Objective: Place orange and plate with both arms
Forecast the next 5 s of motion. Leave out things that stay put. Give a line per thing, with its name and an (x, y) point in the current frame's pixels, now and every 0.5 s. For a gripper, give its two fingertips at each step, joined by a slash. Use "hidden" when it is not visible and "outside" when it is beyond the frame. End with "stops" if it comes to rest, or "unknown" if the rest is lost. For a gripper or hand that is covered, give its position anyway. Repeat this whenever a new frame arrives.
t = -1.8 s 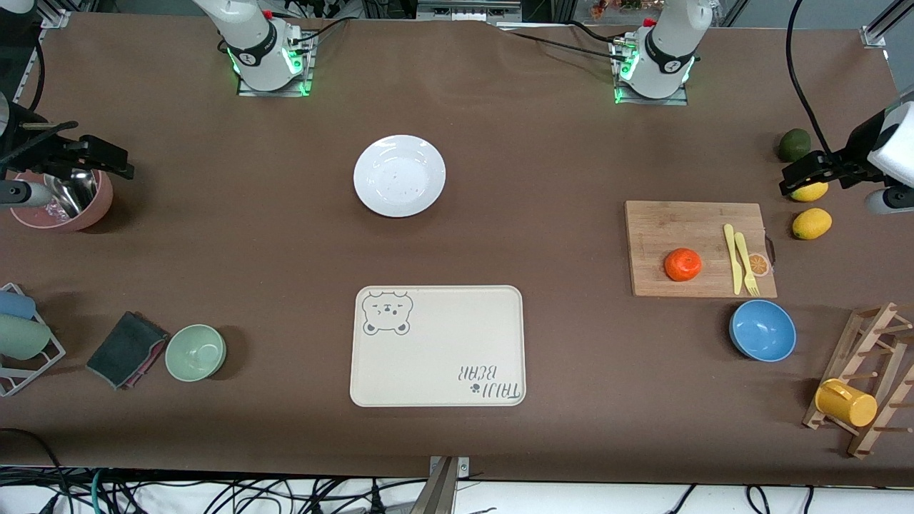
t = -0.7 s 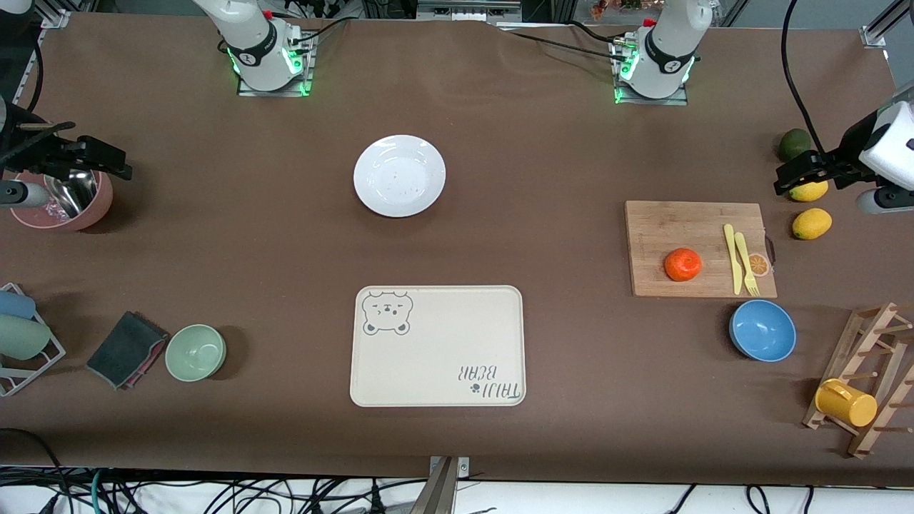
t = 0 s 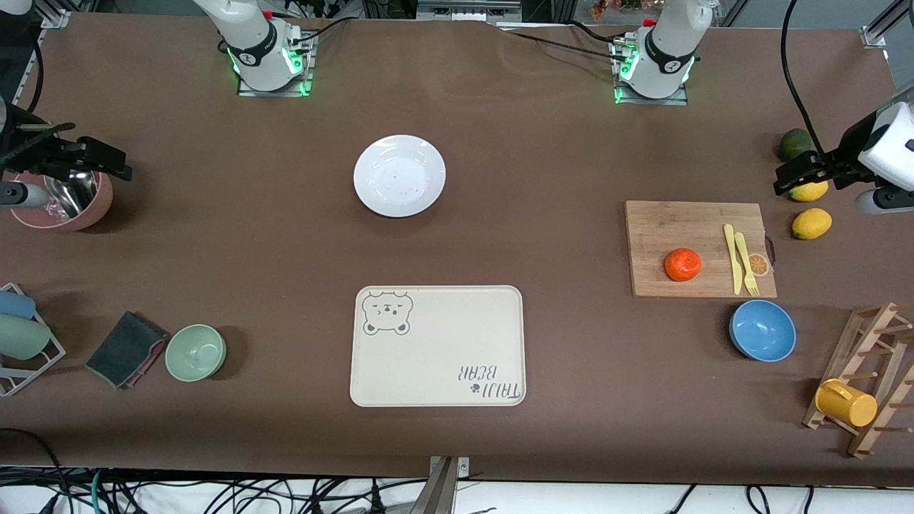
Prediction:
robot's left gripper: (778, 189)/(833, 184) (776, 189)/(832, 184) (776, 189)/(832, 184) (776, 189)/(832, 184) (776, 190)/(832, 185) (776, 190)/(831, 185) (775, 191)/(830, 186) (775, 190)/(830, 186) (773, 192)/(828, 187) (765, 202)/(819, 197) (744, 235)/(795, 231)

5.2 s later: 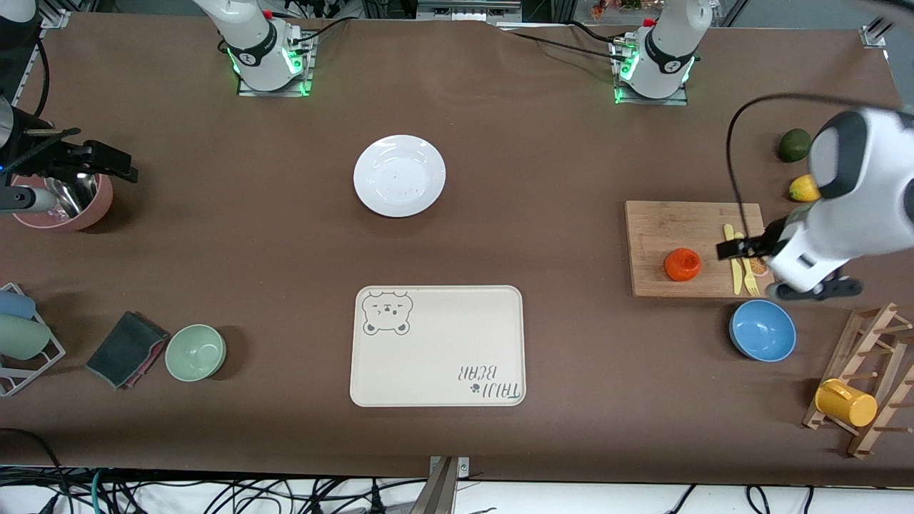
orange: (683, 264) (683, 264) (683, 264) (682, 264) (680, 263) (612, 247) (518, 224) hidden hidden hidden hidden
robot's left gripper: (720, 256)/(766, 252) (677, 287)/(718, 284) (673, 278)/(712, 275) (666, 274)/(703, 272) (668, 272)/(695, 270) (611, 269)/(638, 265) (507, 240)/(534, 233) (428, 200)/(453, 193) (404, 185)/(428, 178) (398, 184)/(424, 177) (399, 202)/(435, 190)
robot's right gripper: (78, 179)/(133, 177) (78, 179)/(133, 177) (78, 179)/(133, 177) (78, 179)/(133, 177) (78, 179)/(134, 177) (79, 179)/(134, 178) (80, 180)/(135, 178) (81, 180)/(136, 178) (85, 182)/(139, 180) (94, 182)/(147, 180) (116, 183)/(167, 180)

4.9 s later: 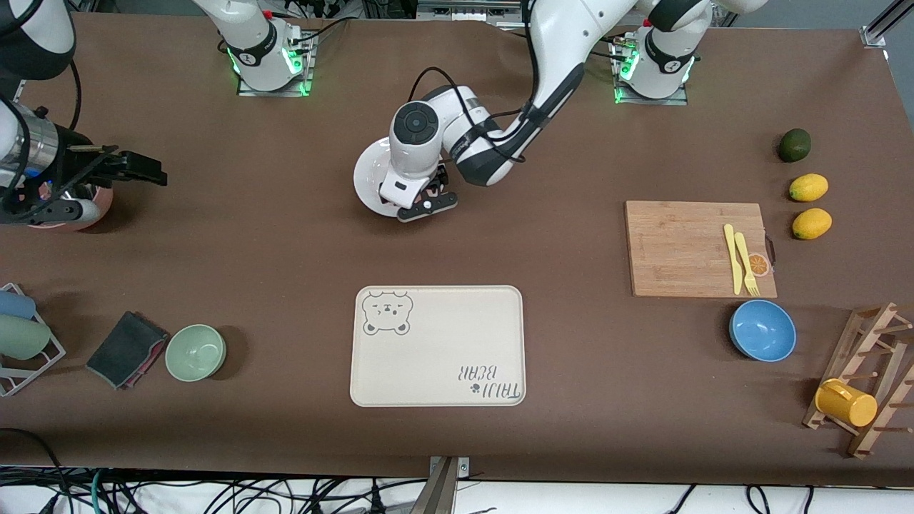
robot's left gripper: (396, 200)/(431, 189) (456, 230)/(497, 217) (579, 276)/(623, 266) (669, 295)/(715, 288) (738, 276)/(790, 272) (768, 236)/(822, 230) (754, 219)/(805, 213) (779, 199)/(831, 191) (769, 192)/(824, 189) (772, 193)/(826, 190) (764, 194)/(818, 192)
robot's right gripper: (113, 183)/(164, 180) (159, 183)/(206, 177) (248, 197)/(287, 189) (301, 198)/(330, 185) (327, 198)/(346, 180) (345, 205)/(359, 187) (356, 203)/(370, 187) (364, 199)/(371, 191) (370, 196)/(375, 189) stops

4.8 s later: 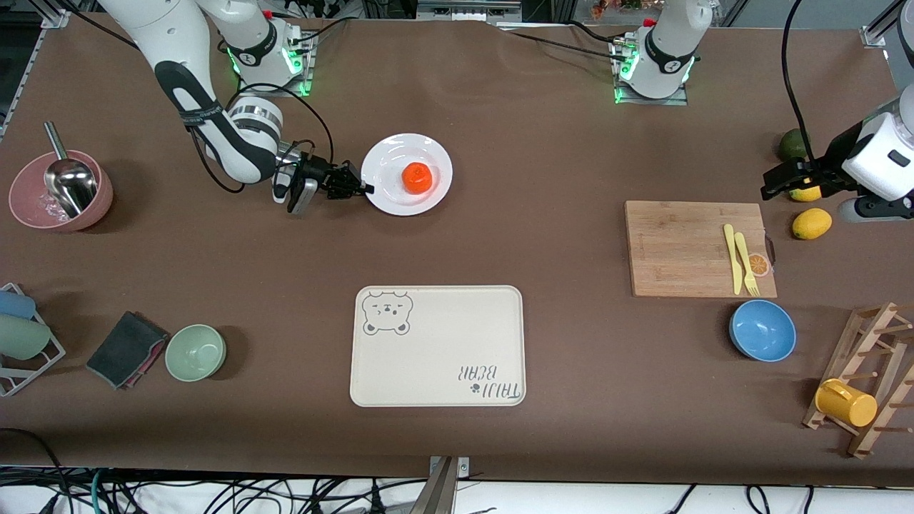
orange: (417, 178) (416, 188) (418, 231) (422, 275) (431, 317) (430, 327) stops
white plate: (407, 174) (406, 182) (408, 224) (412, 266) (420, 309) (418, 318) (413, 324) stops
robot's left gripper: (765, 194)/(819, 192) (757, 193)/(811, 192) (750, 194)/(804, 193) (747, 194)/(801, 194) (745, 195)/(799, 194) (743, 194)/(797, 194) stops
robot's right gripper: (374, 191)/(375, 190) (372, 198)/(372, 197) (368, 229)/(368, 228) (370, 278)/(370, 278) (380, 317)/(380, 317) (379, 327)/(380, 327) (366, 335)/(373, 333) (332, 334)/(351, 325) (228, 293)/(258, 283) (139, 195)/(187, 192) (98, 167)/(150, 168)

